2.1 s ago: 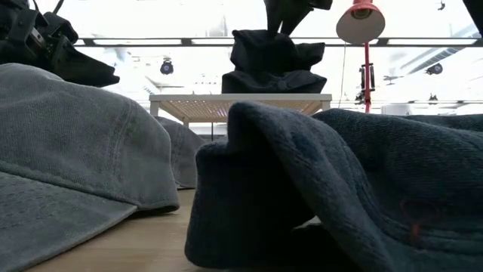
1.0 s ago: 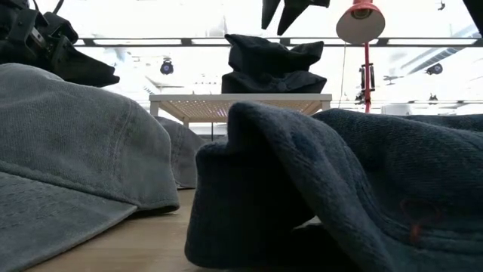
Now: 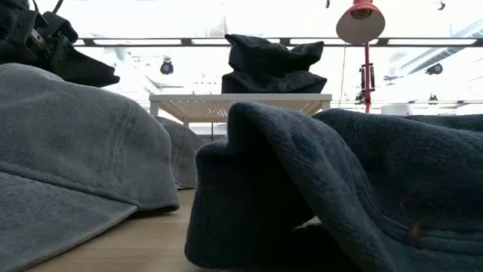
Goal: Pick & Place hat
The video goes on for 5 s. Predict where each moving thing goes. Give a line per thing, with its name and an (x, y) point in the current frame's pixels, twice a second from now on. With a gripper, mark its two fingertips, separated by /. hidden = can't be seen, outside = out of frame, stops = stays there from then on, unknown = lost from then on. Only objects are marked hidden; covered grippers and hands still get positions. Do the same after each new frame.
dark blue denim cap: (355, 189) (355, 189) (355, 189) (357, 189) (360, 190) (412, 160) (394, 69) (333, 2) (316, 2) (300, 3) (292, 8)
robot's right gripper: outside outside outside/(477, 44) outside outside outside outside outside outside (312, 4)/(312, 5) (298, 33)/(298, 33)

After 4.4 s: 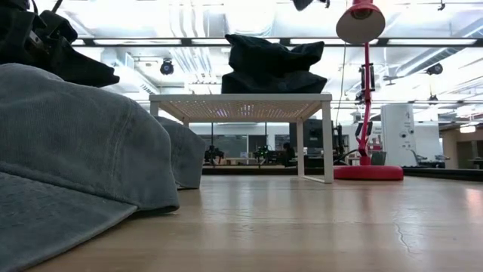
dark blue denim cap: (302, 2) (293, 7) (285, 12) (276, 17) (278, 26) (279, 36) stops
robot's left gripper: (116, 85)/(112, 79) (116, 85)/(112, 79) (116, 84)/(112, 79) (116, 84)/(112, 79) (116, 84)/(112, 79) (116, 84)/(112, 79) (116, 84)/(112, 80) (116, 84)/(112, 80) (116, 84)/(112, 79) (116, 79)/(111, 72) (113, 42)/(106, 30)
robot's right gripper: outside (301, 27)/(301, 27) (296, 42)/(297, 42) (295, 28)/(295, 28) (297, 36)/(297, 36) (302, 47)/(304, 49) (299, 46)/(305, 51) (285, 43)/(290, 47) (279, 3)/(281, 8) outside outside

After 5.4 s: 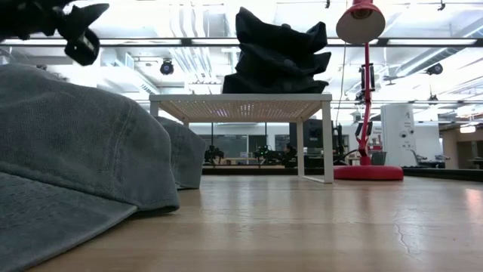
robot's left gripper: (113, 14)/(104, 1) (121, 18)/(114, 4) (117, 15)/outside outside outside outside outside outside outside outside outside
robot's right gripper: outside outside outside outside outside/(376, 3) stops

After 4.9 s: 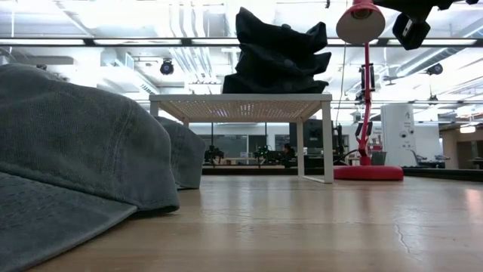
gray baseball cap: hidden hidden hidden hidden hidden hidden (21, 47) (77, 27) (135, 21) (160, 42) (186, 63)
robot's left gripper: outside outside outside outside outside outside outside (87, 6)/(87, 5) (160, 8)/(160, 8) (183, 38)/(183, 38) (195, 55)/(195, 55)

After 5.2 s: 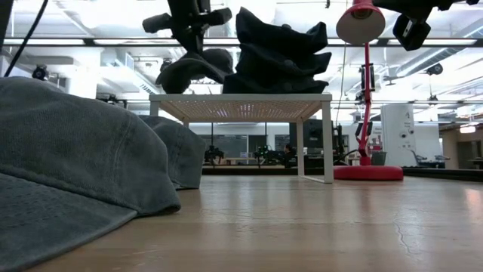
gray baseball cap: (196, 71) (197, 74) (197, 77) (197, 78) (196, 79) (196, 79) (197, 79) (197, 80) (195, 81) (180, 91) hidden
robot's left gripper: (197, 60)/(198, 60) (201, 68)/(201, 68) (201, 69)/(202, 68) (197, 70)/(198, 70) (198, 70)/(200, 69) (198, 70)/(200, 70) (198, 70)/(201, 70) (197, 70)/(203, 69) (195, 66)/(206, 64) (194, 54)/(204, 52) (166, 49)/(176, 48)

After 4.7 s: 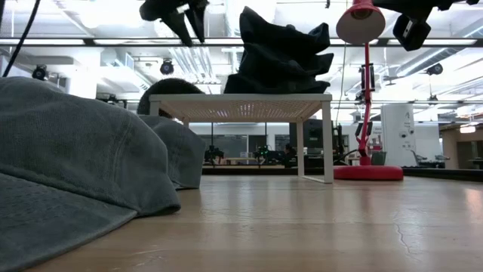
gray baseball cap: (171, 97) hidden hidden hidden hidden hidden hidden hidden hidden hidden (119, 83)
robot's left gripper: (188, 45)/(198, 42) (156, 52)/(167, 52) (113, 82)/(125, 85) (88, 103)/(102, 106) (70, 122)/(86, 126) (56, 143)/(72, 148) (65, 161)/(82, 163) (78, 165)/(87, 165) (95, 146)/(95, 146) (101, 99)/(101, 99) (105, 59)/(105, 59)

